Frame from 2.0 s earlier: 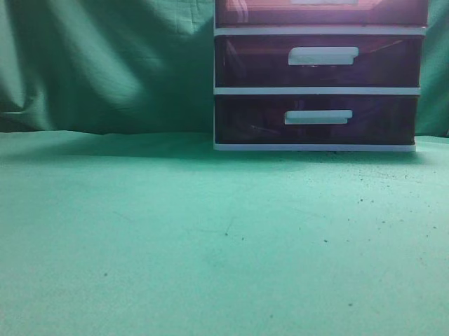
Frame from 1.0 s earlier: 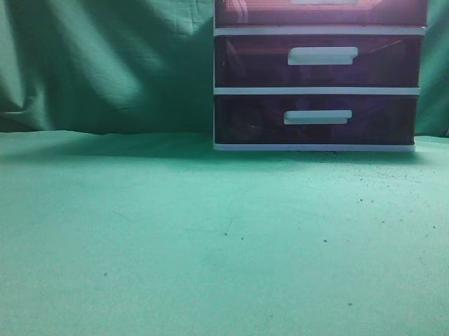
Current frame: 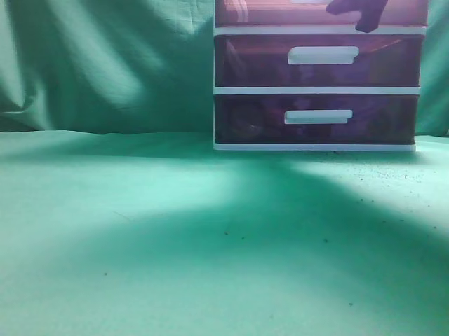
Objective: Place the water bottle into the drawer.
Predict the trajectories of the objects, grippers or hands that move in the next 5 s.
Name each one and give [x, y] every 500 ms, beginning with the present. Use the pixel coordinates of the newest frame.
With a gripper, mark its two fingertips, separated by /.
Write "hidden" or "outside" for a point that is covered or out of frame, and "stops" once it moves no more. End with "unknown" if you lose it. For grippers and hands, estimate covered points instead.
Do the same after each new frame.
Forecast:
clear water bottle: hidden hidden hidden hidden hidden hidden [242, 10] [249, 8] [270, 5] [304, 5] [314, 8]
translucent purple drawer: [321, 13] [325, 11] [330, 9] [330, 10] [330, 10] [330, 10] [330, 10] [330, 10] [329, 10] [329, 10] [325, 11]
black gripper: [327, 10]/[361, 29] [350, 0]/[376, 20] outside outside outside outside outside outside outside outside [342, 0]/[370, 12]

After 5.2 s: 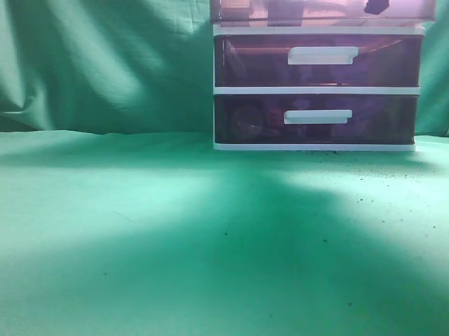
black gripper: [342, 0]/[370, 12] [326, 6]/[359, 20] [309, 13]/[348, 22] outside outside outside outside outside outside outside outside

